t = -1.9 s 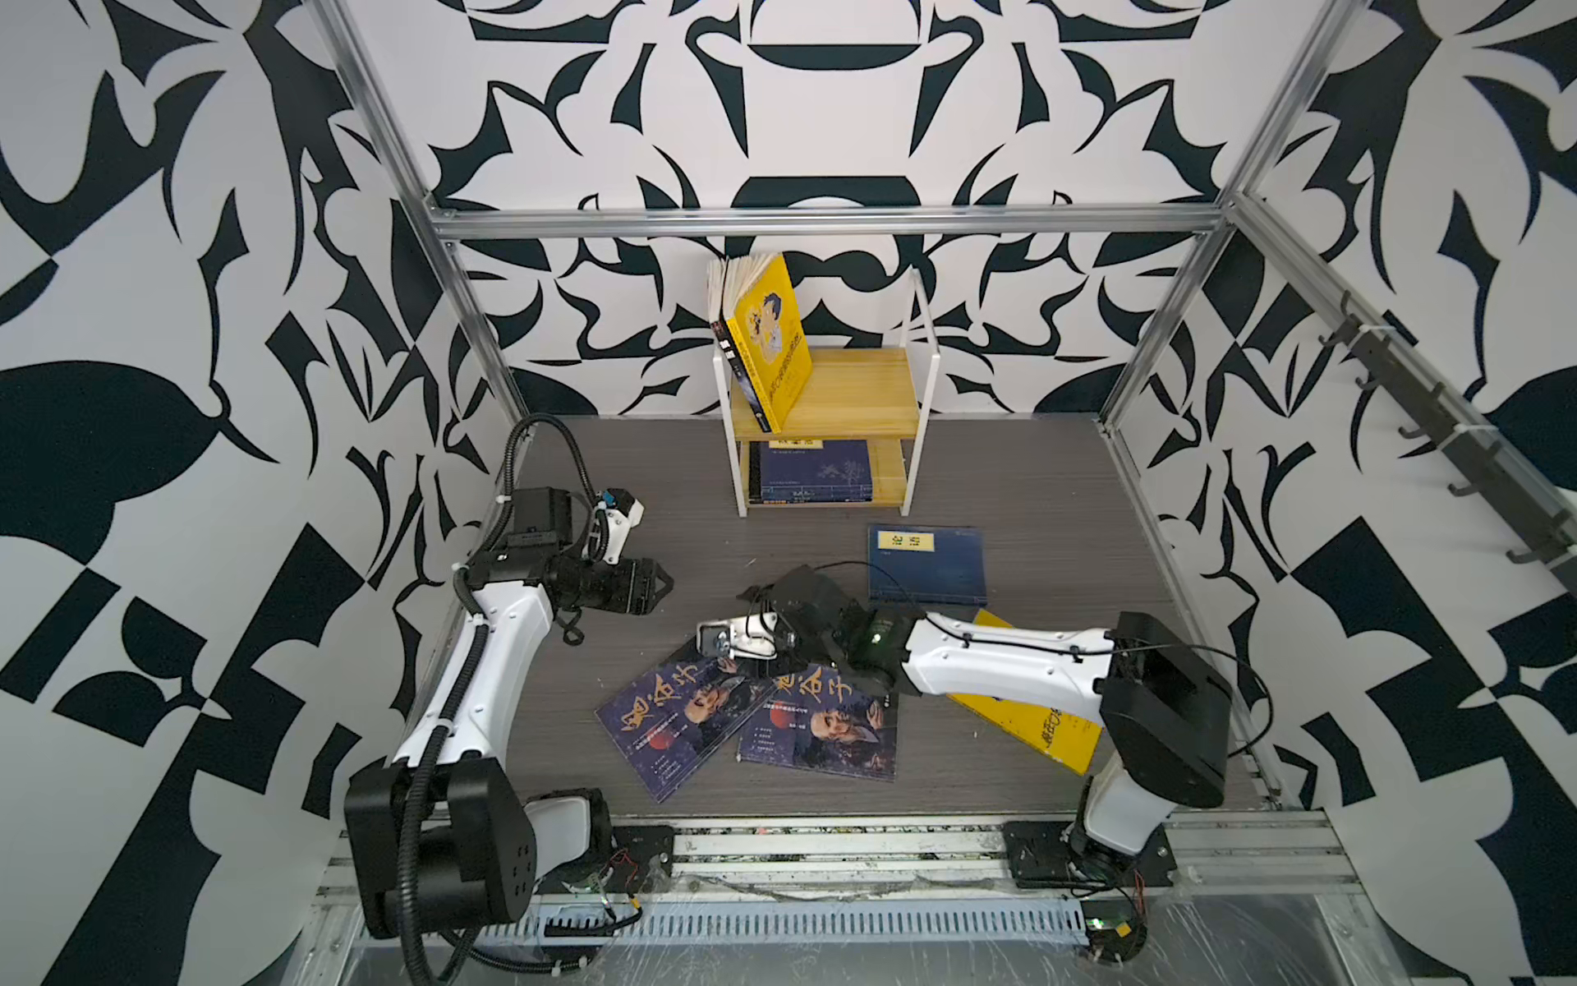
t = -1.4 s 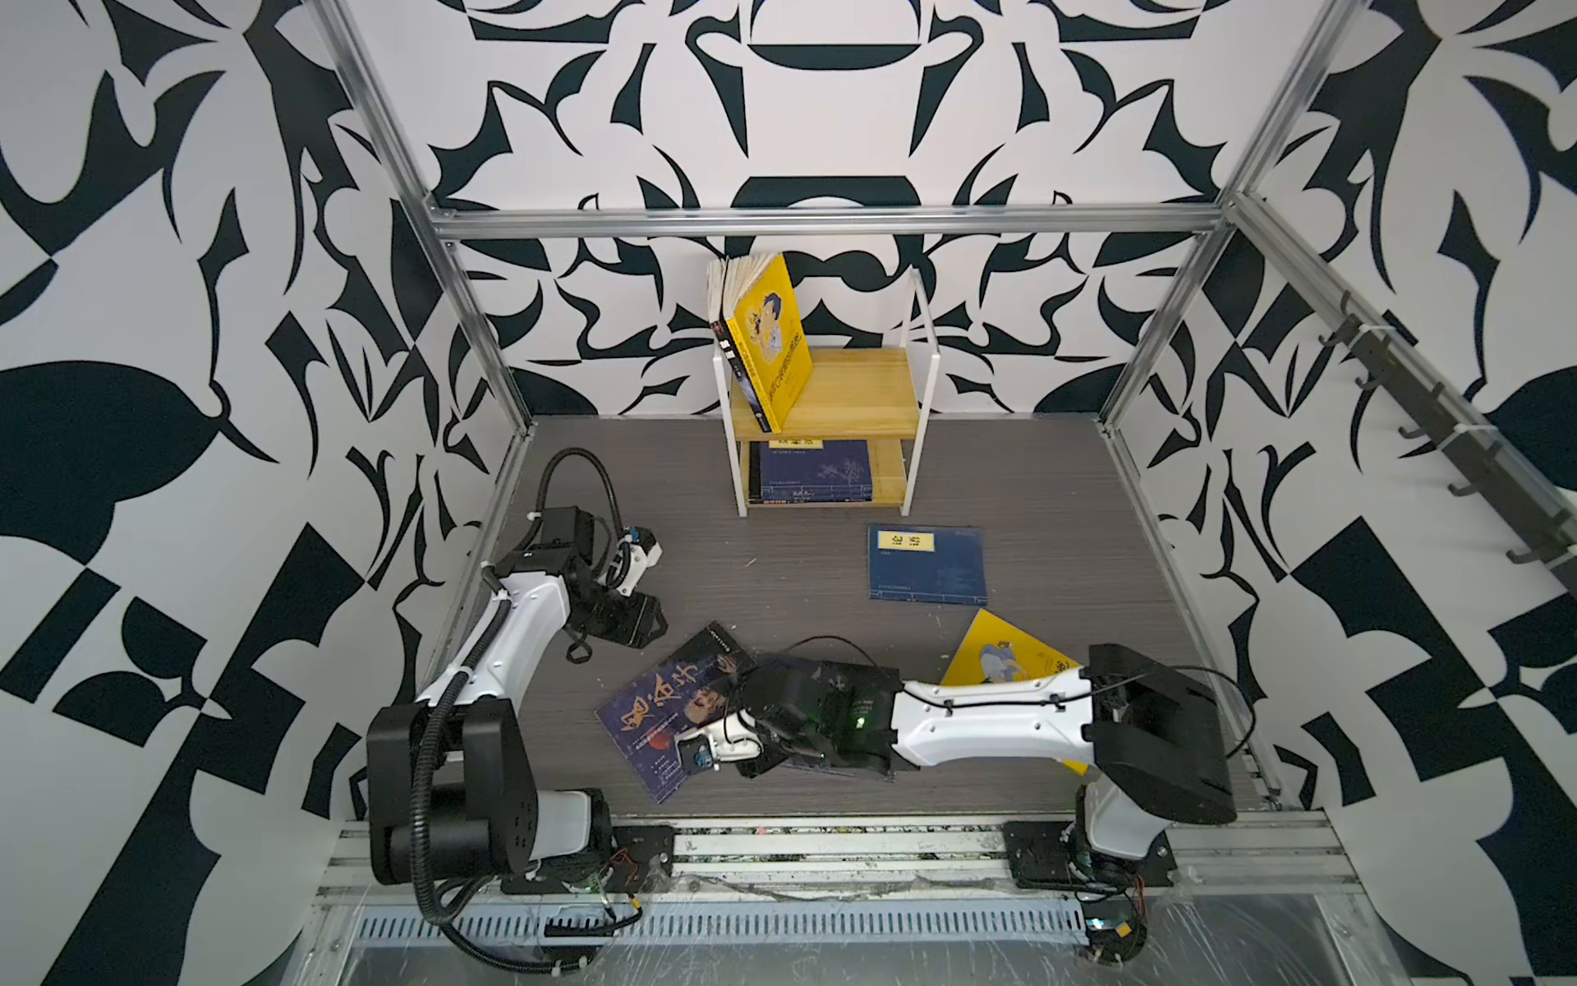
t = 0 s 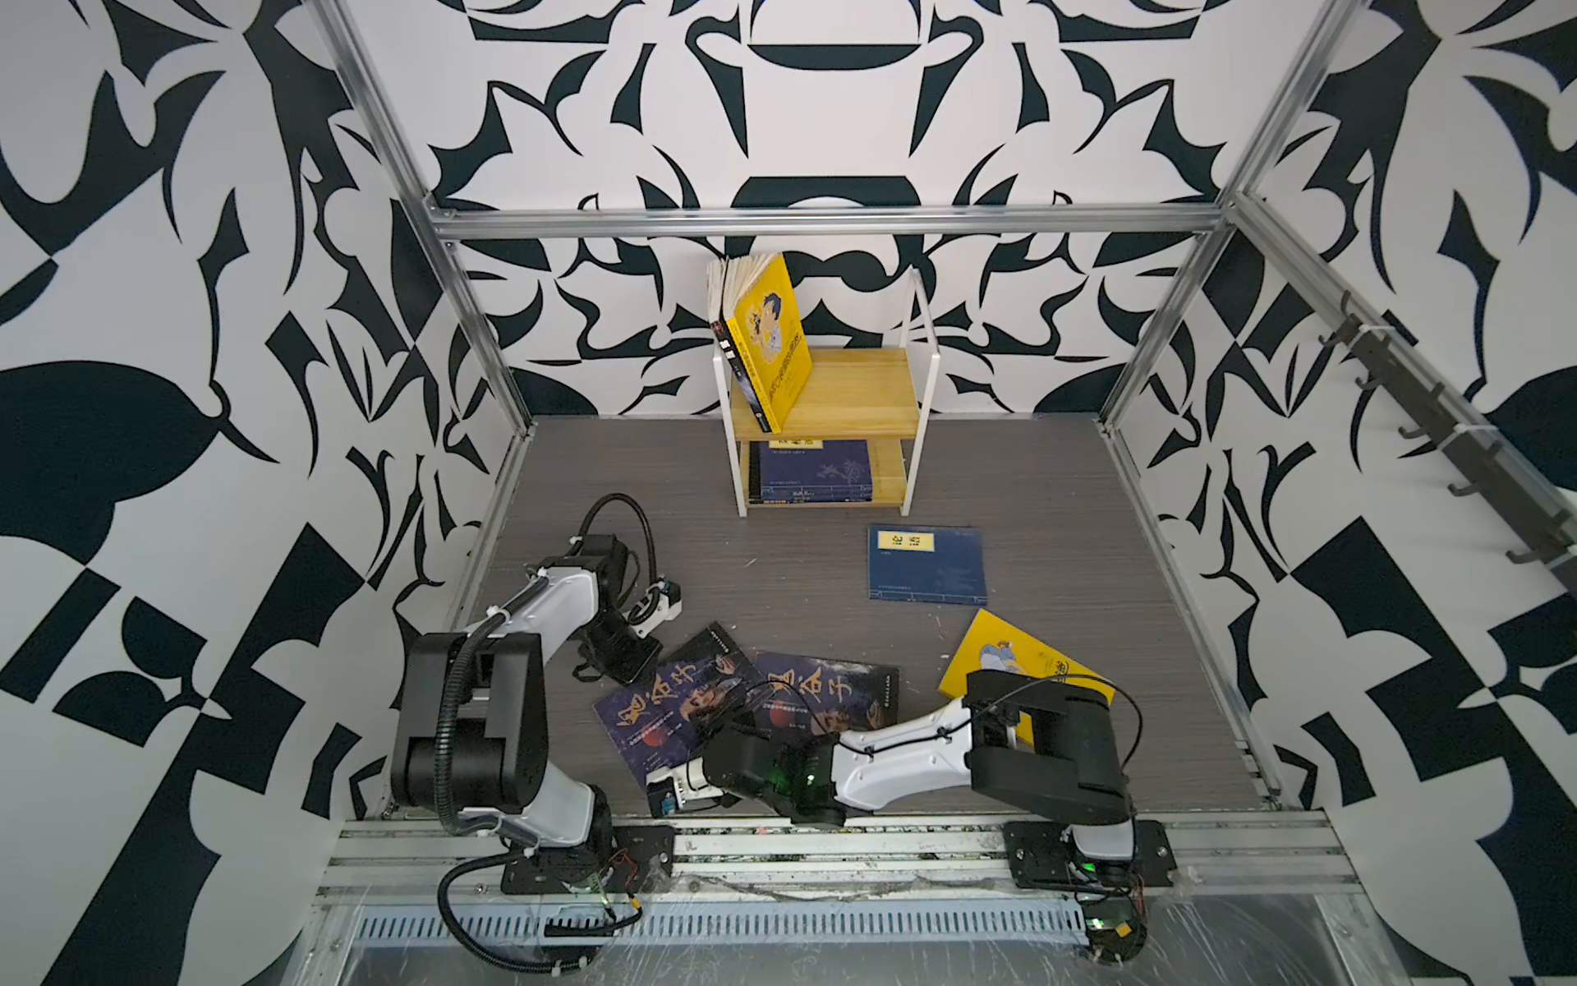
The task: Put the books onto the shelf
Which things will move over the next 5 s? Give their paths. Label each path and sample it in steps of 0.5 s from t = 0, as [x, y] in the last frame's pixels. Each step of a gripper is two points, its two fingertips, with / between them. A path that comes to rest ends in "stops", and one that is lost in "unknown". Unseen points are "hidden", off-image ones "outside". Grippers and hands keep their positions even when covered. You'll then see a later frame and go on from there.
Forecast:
purple illustrated book: [683, 710] [685, 696] [690, 675] [705, 616] [724, 550] [732, 500] [808, 392] [808, 370] [808, 348] [801, 338] [789, 343]
robot's left gripper: [642, 677]/[652, 684] [645, 674]/[653, 680] [632, 646]/[665, 665] [603, 522]/[662, 545] [568, 442]/[638, 453] [559, 498]/[630, 502] [553, 519]/[607, 502] [569, 513]/[615, 496] [586, 518]/[630, 503] stops
robot's right gripper: [702, 750]/[693, 712] [696, 729]/[693, 719] [696, 693]/[696, 691] [714, 625]/[714, 622] [742, 564]/[744, 562] [759, 523]/[762, 521] [827, 416]/[830, 415] [848, 361]/[851, 361] [815, 349]/[818, 349] [802, 352]/[805, 352] [788, 363]/[791, 363]

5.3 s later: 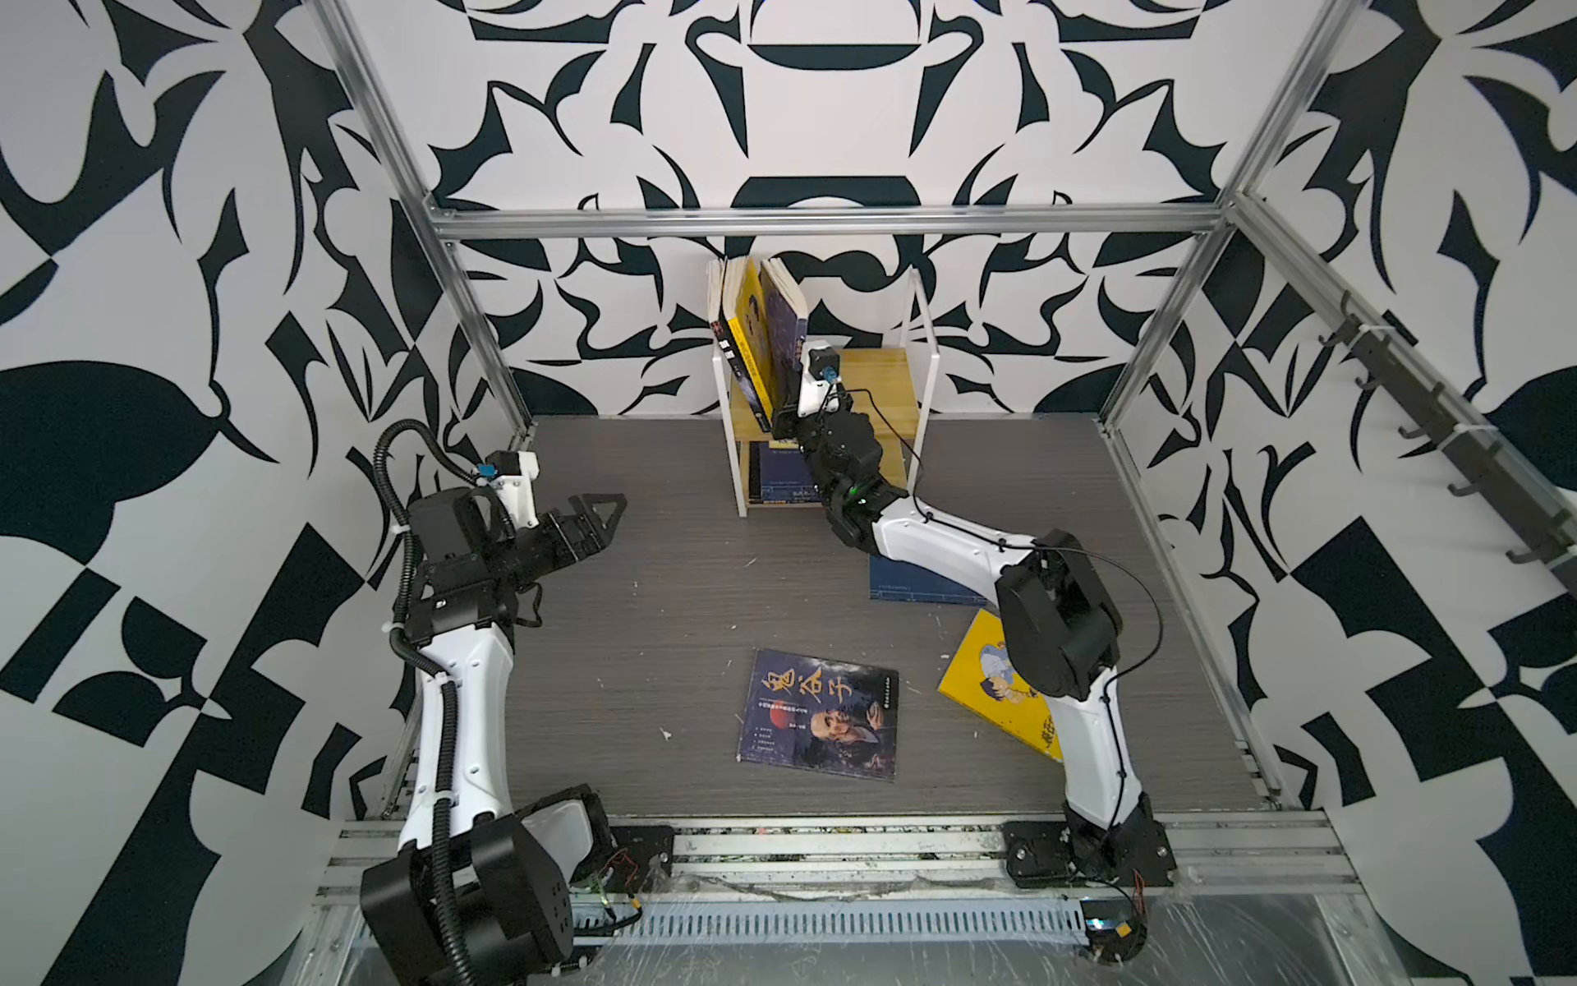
robot's right gripper: [786, 362]/[789, 361] [784, 353]/[787, 352] [778, 355]/[785, 354] [778, 358]/[784, 356] [766, 370]/[780, 366] [775, 393]/[793, 388] [801, 394]/[809, 392] [830, 345]/[830, 345] [802, 348]/[802, 348] stops

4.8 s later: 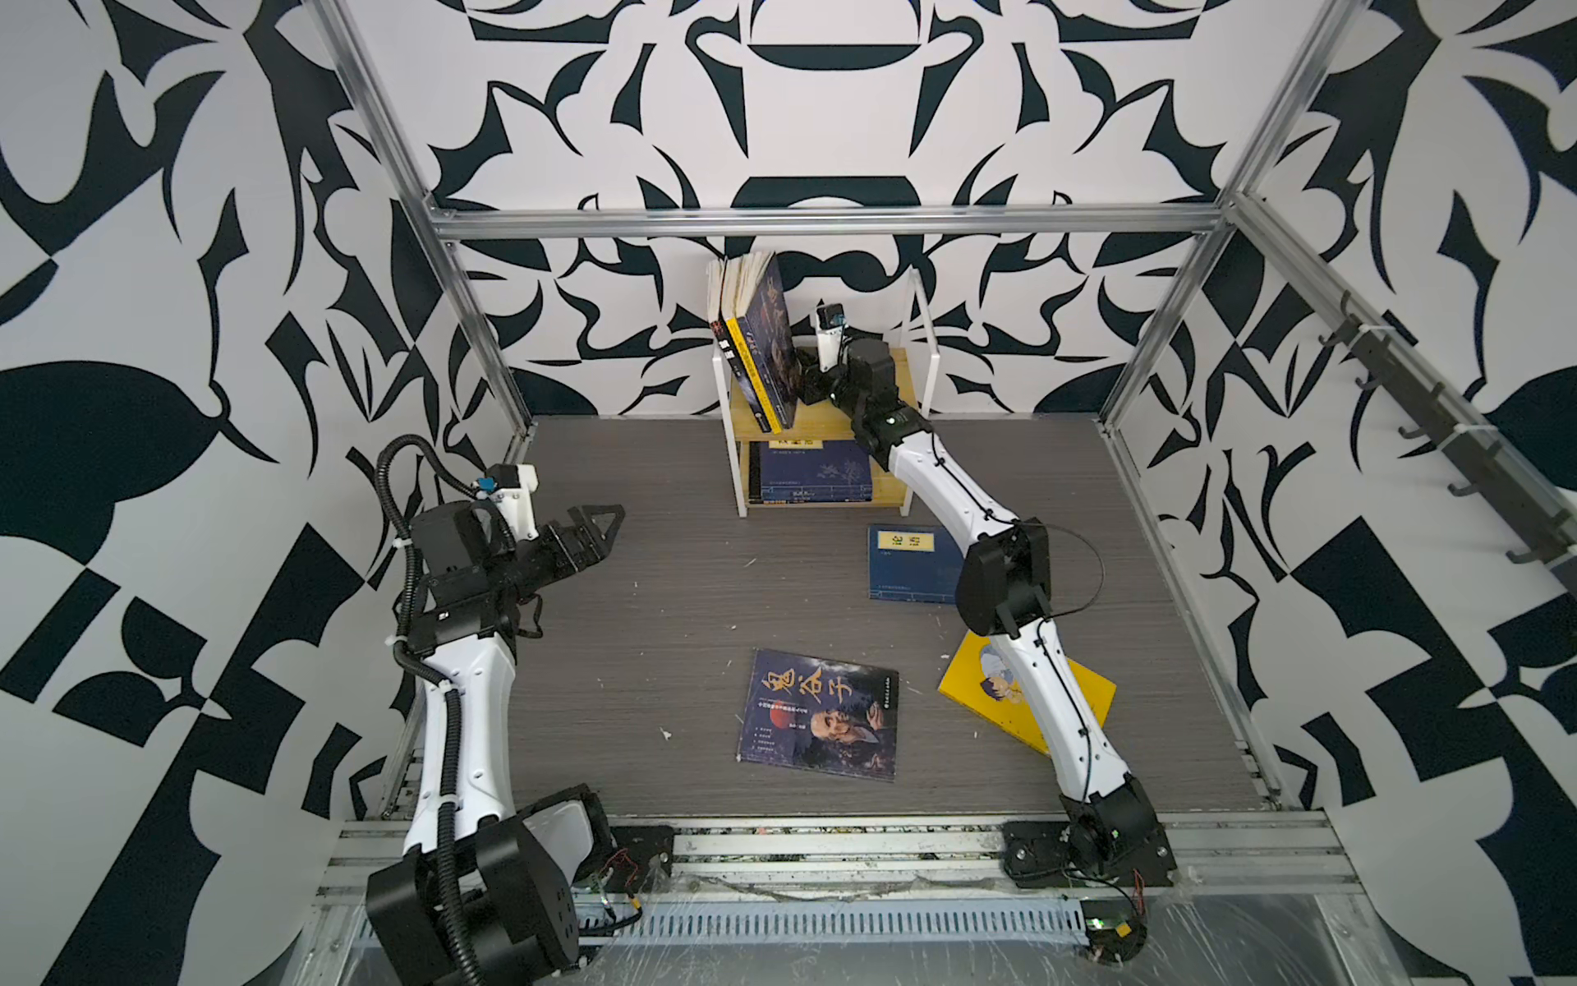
purple illustrated book: [821, 715] [821, 715] [821, 715] [821, 715] [821, 715] [820, 715] [816, 712] [796, 677] [783, 647] stops
robot's left gripper: [579, 529]/[621, 511] [636, 546]/[679, 538] [668, 569]/[704, 559] [712, 598]/[743, 594] [735, 625]/[764, 628] [751, 650]/[778, 654] [765, 658]/[775, 660] [758, 639]/[758, 639] [741, 599]/[741, 599] [668, 606]/[717, 594] [690, 628]/[730, 603]
robot's right gripper: [793, 350]/[793, 350] [830, 325]/[836, 323] [869, 454]/[899, 432] [875, 598]/[902, 583] [885, 695]/[915, 696] [891, 719]/[920, 724] [864, 713]/[891, 716] [858, 689]/[886, 688] [868, 646]/[904, 634] [851, 659]/[885, 650] [835, 669]/[866, 661]

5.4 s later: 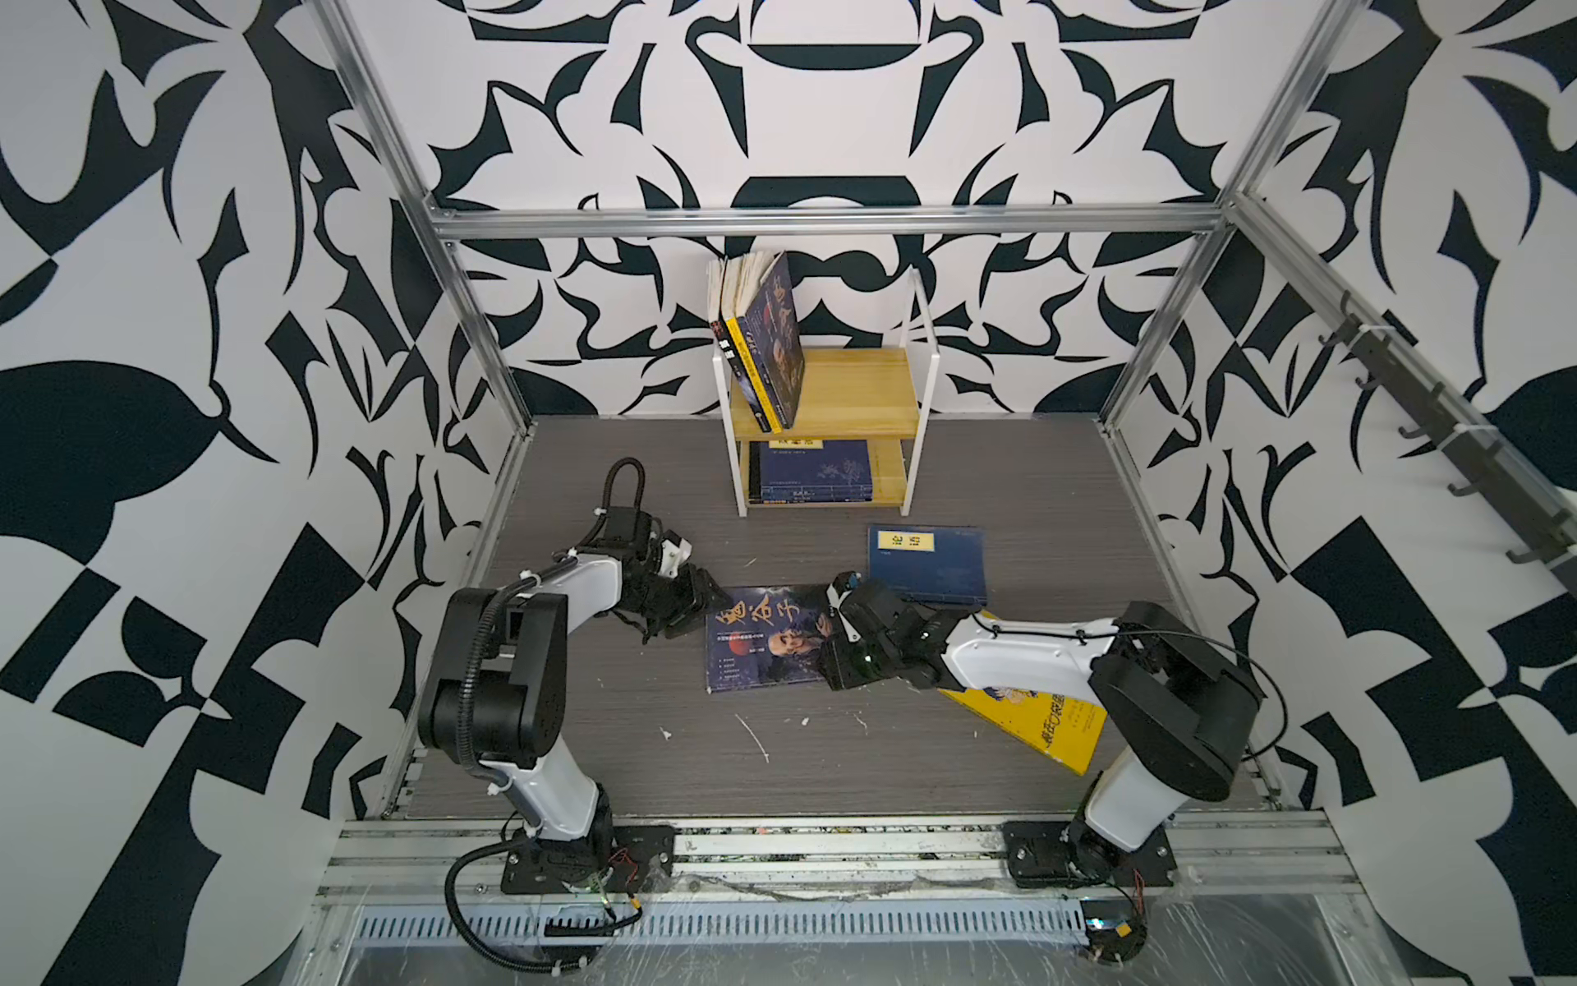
purple illustrated book: [776, 636] [773, 624] [777, 616] [781, 612] [779, 609] [771, 603] [785, 562] [818, 470] [850, 380] [843, 341] [816, 338]
robot's left gripper: [712, 620]/[733, 605] [721, 606]/[724, 604] [728, 596]/[731, 594] [731, 594]/[733, 591] [731, 593]/[734, 591] [682, 573]/[709, 549] [615, 565]/[649, 535] [599, 568]/[640, 541] [562, 565]/[617, 551] stops
robot's right gripper: [817, 667]/[847, 659] [811, 661]/[842, 653] [831, 652]/[864, 631] [785, 676]/[811, 635] [764, 663]/[780, 629] [770, 635]/[771, 631] [793, 599]/[795, 596] [817, 507]/[820, 504] [870, 385]/[874, 385] [844, 344]/[847, 344] [818, 343]/[822, 343]

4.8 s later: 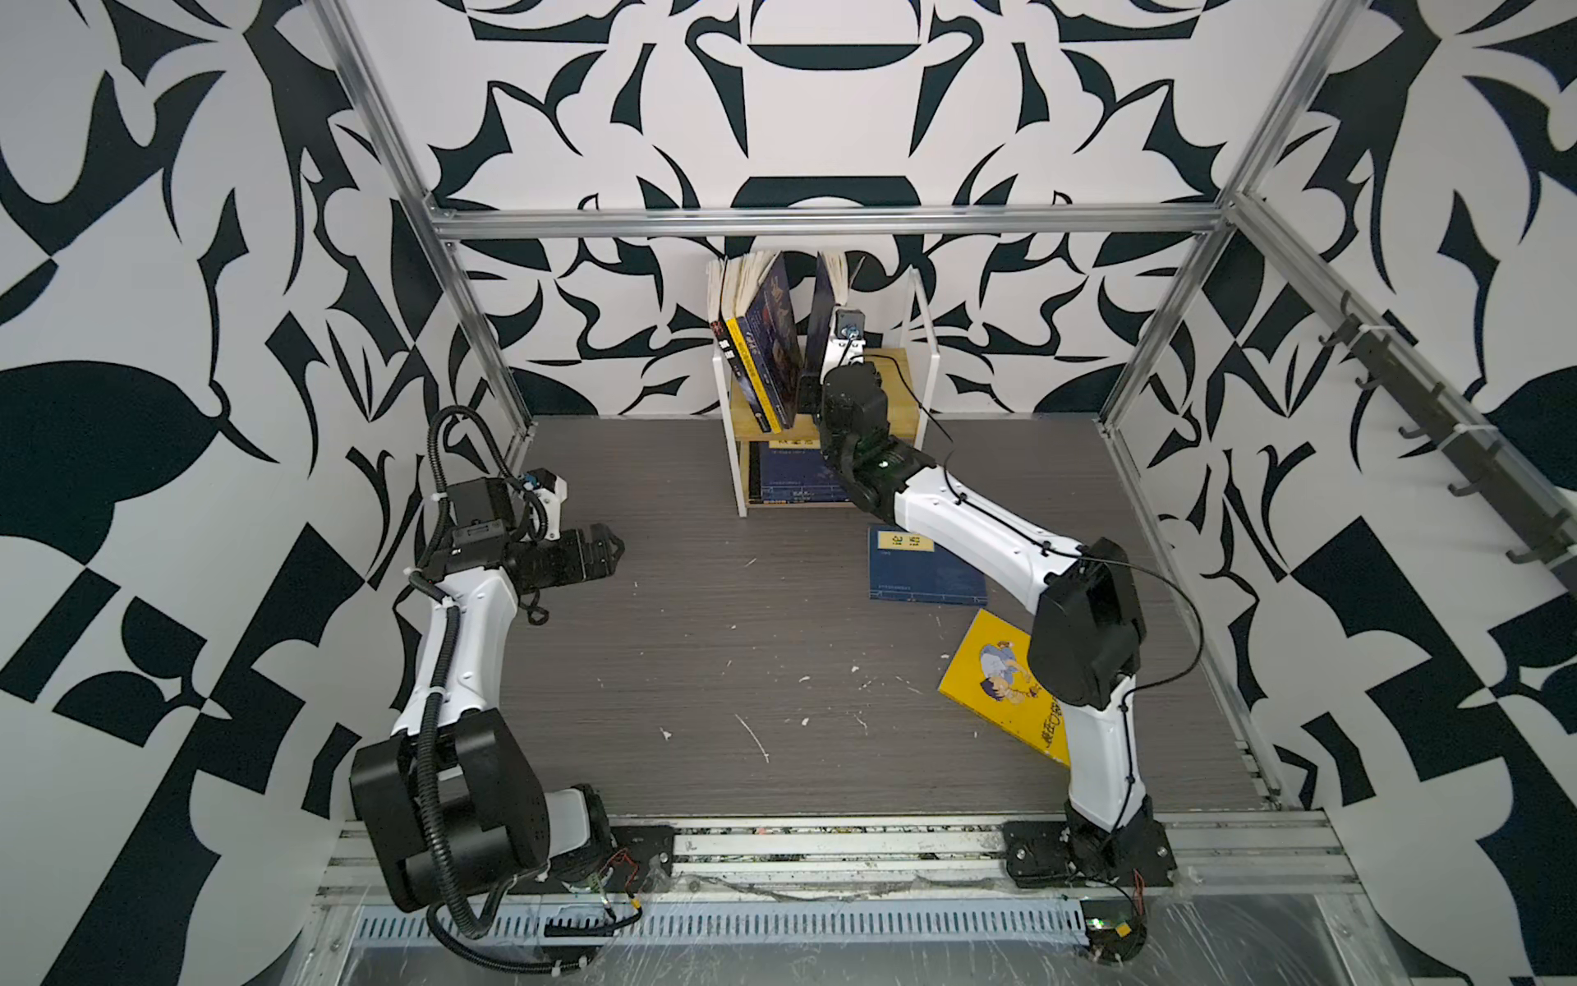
purple illustrated book: [825, 338] [806, 339] [788, 340] stops
robot's right gripper: [824, 345]/[828, 345] [802, 343]/[806, 343] [785, 347]/[789, 347] [776, 350]/[784, 347] [770, 392]/[790, 379] [797, 409]/[810, 399] [829, 371]/[829, 371] [811, 363]/[811, 363] [802, 350]/[802, 350] [796, 353]/[796, 353] [810, 336]/[811, 336]

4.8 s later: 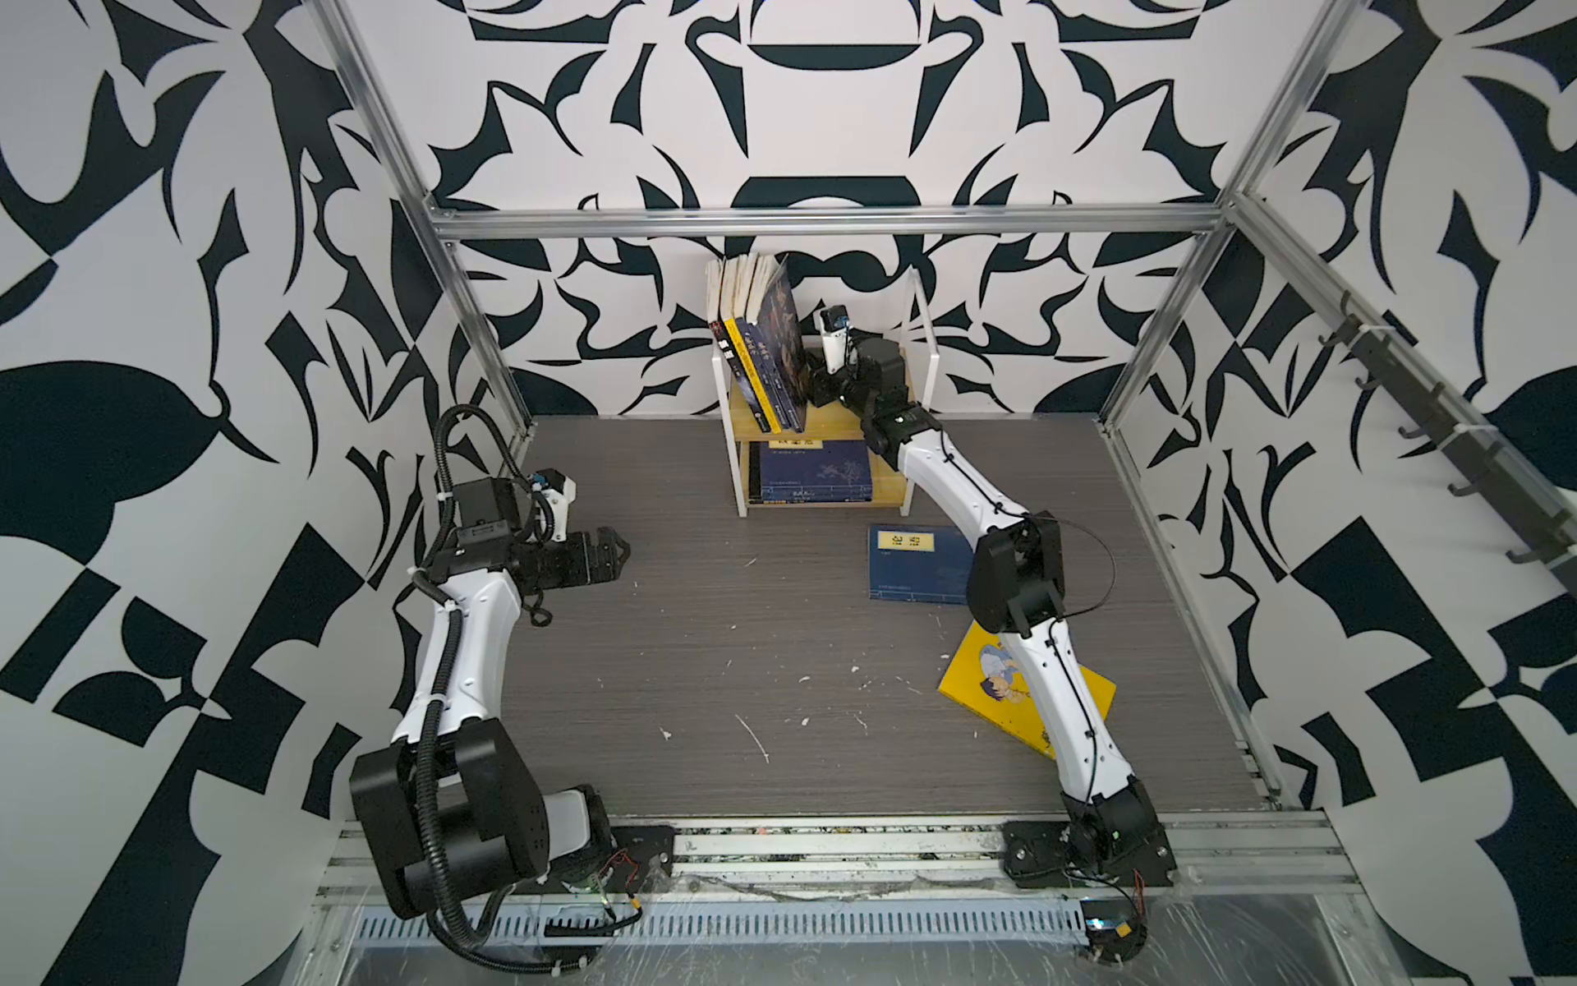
blue book with yellow label: [926, 564] [926, 564] [926, 564] [926, 564] [926, 564] [926, 564] [902, 571] [846, 591] [803, 611] stops
robot's left gripper: [569, 558]/[626, 550] [570, 558]/[626, 550] [575, 557]/[630, 548] [581, 562]/[633, 548] [584, 561]/[635, 547] [589, 560]/[640, 547] [600, 560]/[650, 547] [642, 567]/[683, 550] [677, 592]/[708, 565] [716, 605]/[740, 583] [748, 601]/[762, 587]
robot's right gripper: [801, 350]/[801, 350] [857, 263]/[857, 263] [935, 303]/[968, 299] [1043, 391]/[1079, 408] [998, 500]/[1026, 526] [970, 529]/[996, 554] [938, 532]/[963, 554] [867, 553]/[890, 573] [839, 571]/[860, 594] [849, 587]/[871, 611] [838, 586]/[861, 608]

